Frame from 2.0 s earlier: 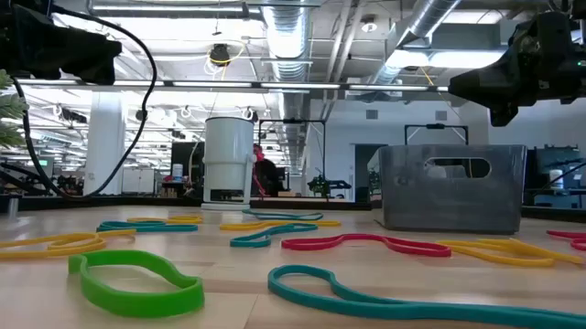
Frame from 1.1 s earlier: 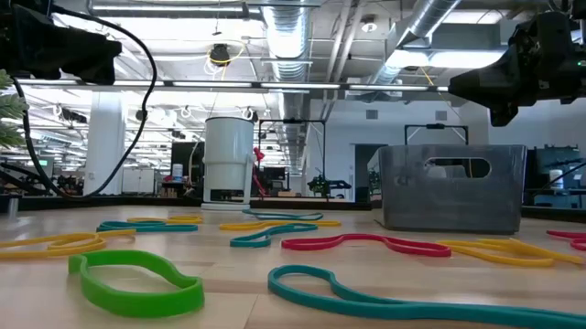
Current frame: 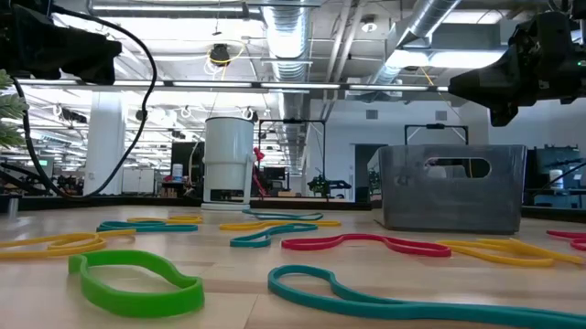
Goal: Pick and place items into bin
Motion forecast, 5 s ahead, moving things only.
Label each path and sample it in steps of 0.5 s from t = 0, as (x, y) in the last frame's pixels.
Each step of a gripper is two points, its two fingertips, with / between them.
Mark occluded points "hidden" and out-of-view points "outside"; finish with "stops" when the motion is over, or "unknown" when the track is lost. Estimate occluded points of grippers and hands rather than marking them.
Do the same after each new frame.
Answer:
robot's left gripper: (116, 47)/(104, 43) (146, 77)/(144, 82) (146, 78)/(144, 83) (134, 60)/(127, 66) (109, 4)/outside (139, 56)/(132, 45) (144, 78)/(141, 69) (147, 85)/(146, 76) stops
robot's right gripper: (449, 85)/(447, 90) (449, 85)/(447, 91) (449, 85)/(447, 91) (449, 84)/(447, 89) (449, 86)/(447, 90) (444, 87)/(444, 91) (442, 102)/(442, 106) (463, 87)/(463, 92) (549, 175)/(549, 176) outside outside

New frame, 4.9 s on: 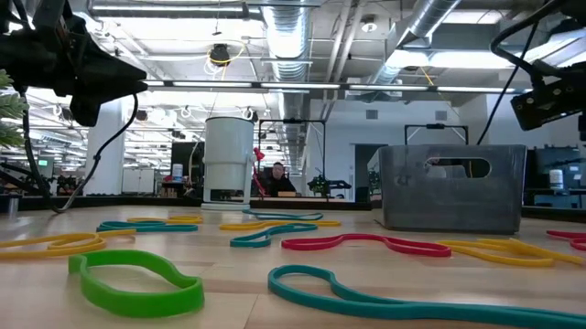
red rubber band: (575, 239) (573, 219) (570, 198) (488, 142) (427, 122) (431, 165) (436, 186) hidden hidden hidden hidden
robot's left gripper: (147, 87)/(146, 79) (147, 87)/(146, 79) (147, 87)/(146, 79) (148, 91)/(148, 84) (146, 95)/(148, 89) (146, 95)/(148, 89) (146, 95)/(148, 88) (147, 33)/(147, 24) outside (258, 58)/(259, 52) (301, 177)/(305, 175)
robot's right gripper: outside outside outside (490, 55)/(490, 55) (430, 88)/(430, 88) (426, 143)/(426, 143) (410, 164)/(414, 161) (375, 47)/(378, 49) outside (455, 51)/(450, 62) (449, 40)/(443, 51)

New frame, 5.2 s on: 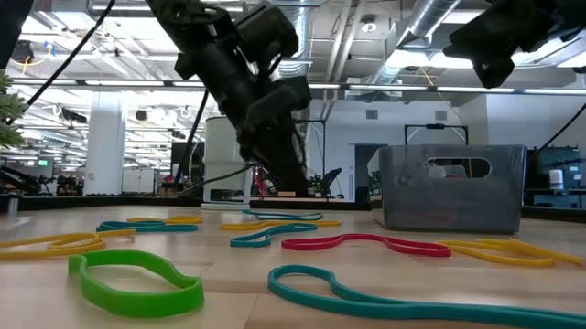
teal rubber band: (283, 216) (283, 216) (296, 196) (323, 149) (376, 71) (426, 120) (434, 176) hidden hidden hidden hidden
robot's left gripper: (299, 187)/(301, 186) (289, 222)/(292, 223) (285, 226)/(285, 226) (349, 89)/(349, 89) (377, 31)/(377, 31) (426, 92)/(426, 92) (439, 144)/(439, 144) (437, 152)/(441, 150) (388, 51)/(391, 44) (251, 25)/(251, 20) (192, 93)/(191, 85)
robot's right gripper: (449, 41)/(444, 52) (450, 43)/(444, 55) (449, 46)/(444, 57) (437, 87)/(434, 96) (438, 81)/(437, 92) (450, 66)/(451, 74) (450, 70)/(450, 78) (451, 73)/(451, 81) (454, 39)/(453, 48) (498, 14)/(489, 29) (576, 16)/(555, 36)

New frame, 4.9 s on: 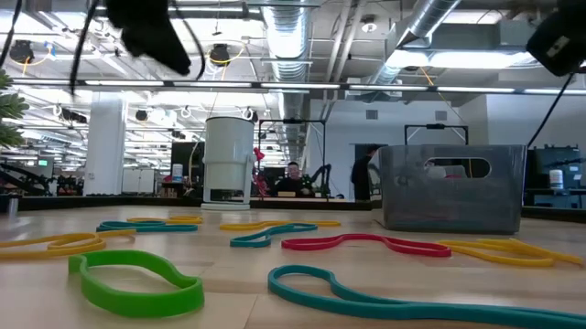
yellow rubber band: (168, 220) (168, 220) (169, 218) (169, 219) (176, 217) (238, 179) (324, 67) (365, 92) (388, 156) (402, 160) (404, 181)
robot's left gripper: (191, 77)/(191, 70) (183, 168)/(185, 164) (200, 223)/(198, 223) (189, 224)/(189, 224) (207, 210)/(207, 210) (254, 154)/(254, 154) outside (397, 32)/(397, 32) (402, 122)/(402, 122) (423, 96)/(423, 96) (409, 147)/(410, 146)
robot's right gripper: (564, 10)/(546, 30) (552, 29)/(535, 48) (524, 49)/(512, 64) (525, 49)/(513, 64) (524, 49)/(512, 64) (523, 49)/(511, 64) (497, 53)/(490, 65) (491, 53)/(485, 64) (491, 55)/(485, 66) (493, 61)/(487, 71) (493, 63)/(487, 73)

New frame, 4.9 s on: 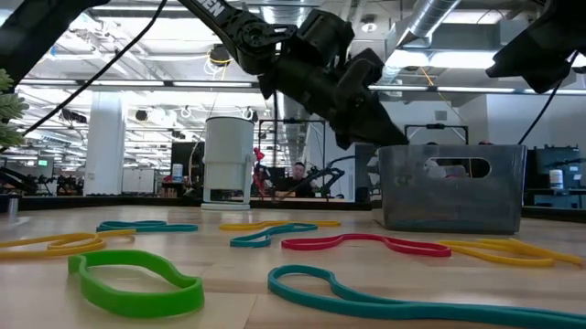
yellow rubber band: (403, 179) (406, 188) (408, 193) (408, 193) (408, 193) (408, 193) (411, 202) (414, 212) stops
teal rubber band: hidden hidden hidden hidden hidden hidden hidden (466, 145) (453, 180) (450, 191) hidden
robot's left gripper: (407, 143)/(408, 143) (410, 148)/(413, 143) (375, 29)/(375, 20) outside outside outside outside outside outside outside outside
robot's right gripper: (493, 62)/(487, 72) (495, 73)/(488, 82) (571, 60)/(555, 78) outside outside outside (532, 39)/(532, 39) (439, 80)/(439, 80) (443, 150)/(443, 150) (438, 151)/(437, 151) (453, 156)/(446, 157)

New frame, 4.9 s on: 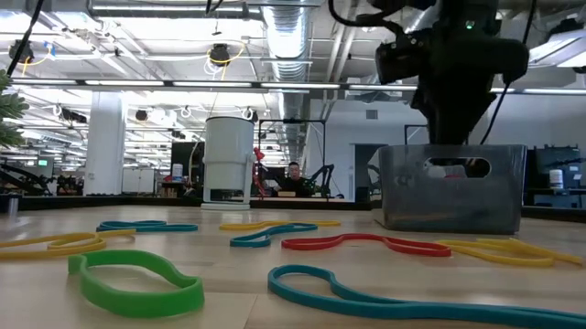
teal rubber band: (272, 234) (272, 234) (272, 234) (272, 234) (272, 234) (282, 216) (327, 129) (373, 91) (423, 128) (445, 166) (449, 190)
robot's left gripper: outside outside outside (260, 121)/(263, 114) (291, 206)/(297, 201) (273, 234)/(278, 234) (333, 110)/(333, 110) (376, 5)/(376, 5) (427, 88)/(427, 88) (430, 134)/(431, 134) (425, 137)/(429, 134)
robot's right gripper: (444, 164)/(439, 164) (493, 38)/(485, 48) (523, 36)/(513, 48) (508, 79)/(501, 90) (504, 94)/(497, 103) (505, 120)/(498, 125) (504, 125)/(497, 130) (504, 125)/(497, 130) (496, 126)/(490, 130) stops

